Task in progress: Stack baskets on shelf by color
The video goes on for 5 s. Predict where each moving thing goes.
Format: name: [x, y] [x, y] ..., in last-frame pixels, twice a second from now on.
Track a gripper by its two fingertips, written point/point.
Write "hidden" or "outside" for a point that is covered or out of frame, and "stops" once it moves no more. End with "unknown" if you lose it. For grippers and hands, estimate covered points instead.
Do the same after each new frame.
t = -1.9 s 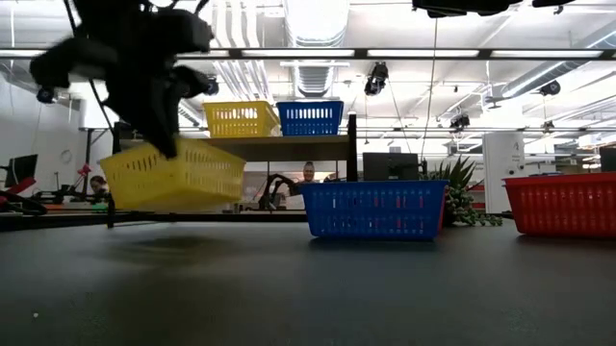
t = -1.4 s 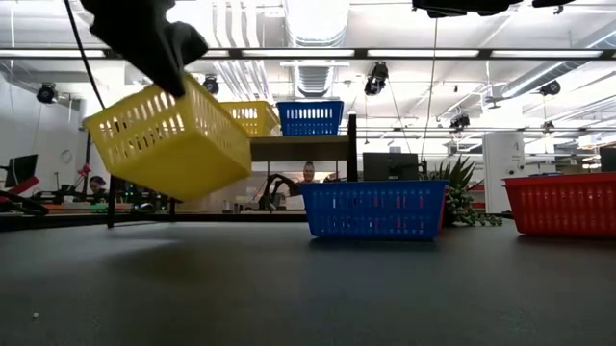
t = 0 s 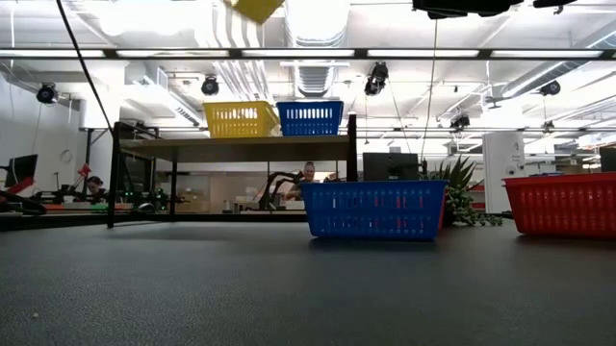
yellow plastic basket: [255, 3] [254, 45] [250, 71] [244, 88] [241, 103] [243, 116] stops
left gripper: outside [272, 49]/[275, 46] [270, 57]/[273, 54] [264, 75]/[268, 73] [261, 92]/[265, 91] [261, 99]/[266, 97] [278, 39]/[282, 37] [231, 14]/[243, 4] [238, 27]/[243, 16] [221, 34]/[223, 16] [150, 60]/[158, 27]
right gripper: [413, 10]/[429, 17] [413, 10]/[429, 17] [413, 10]/[429, 18] [413, 11]/[429, 19] [413, 11]/[429, 19] [413, 11]/[429, 19] [413, 11]/[429, 19] [403, 5]/[423, 15] [384, 9]/[409, 35] [339, 32]/[350, 44] [323, 56]/[330, 63]

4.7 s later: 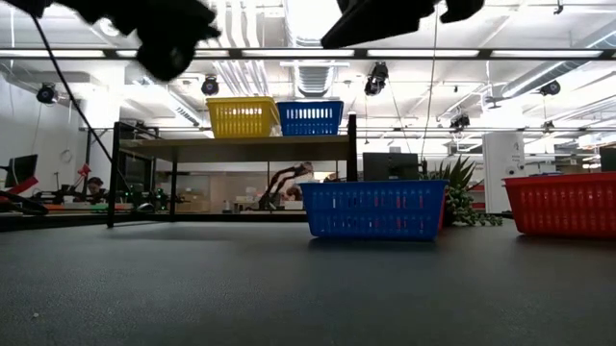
blue plastic basket: [373, 210] [373, 210] [373, 210] [373, 210] [373, 210] [373, 210] [373, 210] [373, 210] [373, 210] [363, 208] [296, 200]
left gripper: [214, 37]/[216, 16] [108, 75]/[119, 34] outside outside [269, 63]/[278, 50] [358, 85]/[369, 73] [390, 119]/[404, 110] [409, 165]/[421, 157] [412, 181]/[420, 174] [403, 192]/[408, 186] [327, 184]/[331, 179]
right gripper: [321, 41]/[326, 48] [324, 65]/[332, 73] [334, 80]/[345, 85] [378, 100]/[397, 99] [422, 121]/[450, 112] [466, 96]/[502, 83] [472, 93]/[511, 77] [462, 85]/[495, 73] [447, 71]/[468, 72] [433, 58]/[443, 69] [424, 49]/[433, 57]

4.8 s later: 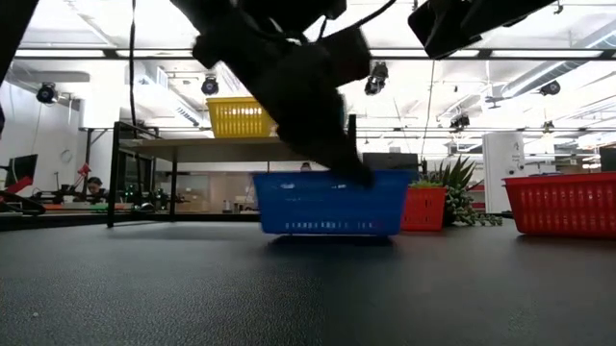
blue plastic basket: [332, 203] [243, 196] [232, 210] [232, 210] [232, 210] [232, 210] [231, 210] [252, 205] [269, 101] [354, 18] [356, 11]
left gripper: [369, 188]/[373, 182] [264, 177]/[269, 174] [255, 179]/[262, 179] [302, 135]/[317, 125] [315, 124]/[336, 111] [298, 143]/[322, 132] [301, 186]/[318, 182] [301, 201]/[309, 200] [268, 52]/[277, 51] outside outside
right gripper: [426, 53]/[435, 60] [421, 44]/[429, 52] [416, 36]/[423, 42] [441, 28]/[448, 34] [461, 26]/[467, 31] [476, 27]/[483, 32] [476, 27]/[483, 32] [475, 26]/[482, 31] [471, 23]/[477, 27] stops

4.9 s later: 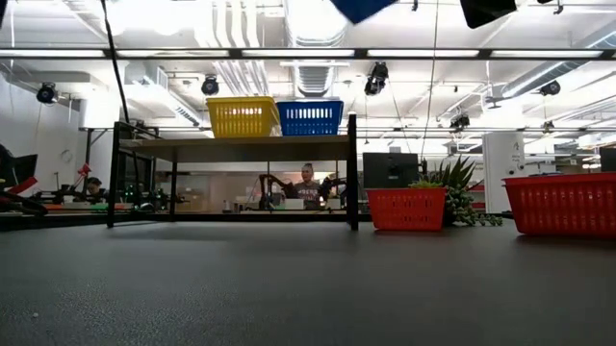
blue plastic basket: [362, 2] [335, 45] [312, 81] [311, 86] [311, 86] [310, 91] [312, 104] [311, 110] [311, 115] stops
left gripper: outside outside [311, 75]/[315, 72] [310, 80]/[314, 77] [311, 81]/[315, 78] [309, 85]/[313, 82] [311, 90]/[315, 87] [316, 67]/[320, 63] [321, 41]/[325, 37] [304, 36]/[309, 30] [287, 30]/[293, 22]
right gripper: [468, 25]/[474, 29] [468, 26]/[474, 29] [469, 26]/[475, 30] [469, 26]/[475, 30] [469, 26]/[475, 30] [469, 27]/[475, 31] [469, 27]/[475, 31] [470, 29]/[475, 33] [471, 31]/[476, 36] [441, 62]/[446, 67] [411, 93]/[416, 98]

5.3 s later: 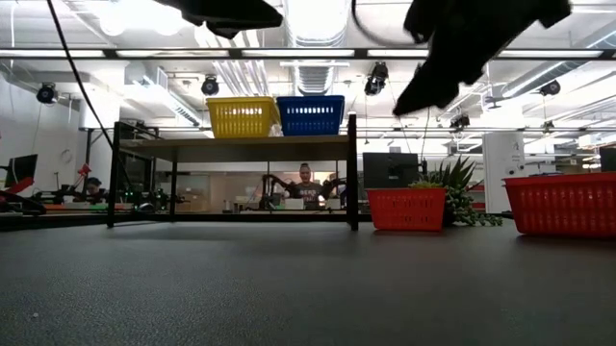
red plastic basket: [407, 209] [408, 208] [409, 207] [404, 206] [376, 205] [349, 203] [324, 205] [301, 208] [293, 210] stops
left gripper: [277, 27]/[283, 18] [274, 33]/[280, 24] [272, 39]/[277, 31] [269, 44]/[274, 36] [269, 46]/[274, 39] [269, 49]/[273, 42] [259, 61]/[264, 54] [247, 77]/[252, 68] [253, 95]/[259, 87] [277, 121]/[285, 113] [297, 145]/[306, 137]
right gripper: [393, 111]/[398, 116] [403, 145]/[407, 150] [413, 178]/[417, 184] [416, 205]/[420, 210] [391, 204]/[395, 210] [365, 203]/[370, 209] [347, 195]/[354, 202] [330, 186]/[341, 193] [349, 143]/[359, 153] [373, 78]/[381, 86] [392, 27]/[399, 33]

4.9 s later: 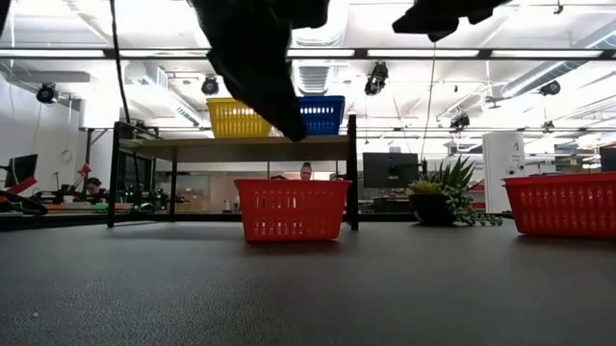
red plastic basket: [293, 210] [293, 210] [293, 210] [293, 210] [291, 205] [286, 180] [273, 93] [244, 8] [195, 54] [187, 93] [187, 114]
left gripper: [295, 142]/[305, 135] [302, 156]/[312, 148] [308, 173]/[317, 165] [310, 195]/[318, 190] [305, 198]/[312, 194] [294, 164]/[301, 160] [272, 80]/[278, 75] outside [187, 48]/[191, 44] [179, 86]/[183, 83] [181, 110]/[185, 106]
right gripper: [392, 27]/[398, 33] [395, 30]/[401, 35] [398, 33]/[403, 39] [400, 37]/[405, 43] [400, 38]/[405, 44] [400, 39]/[405, 44] [401, 40]/[405, 46] [401, 42]/[406, 48] [399, 42]/[404, 49] [401, 51]/[406, 57] [401, 51]/[406, 57]

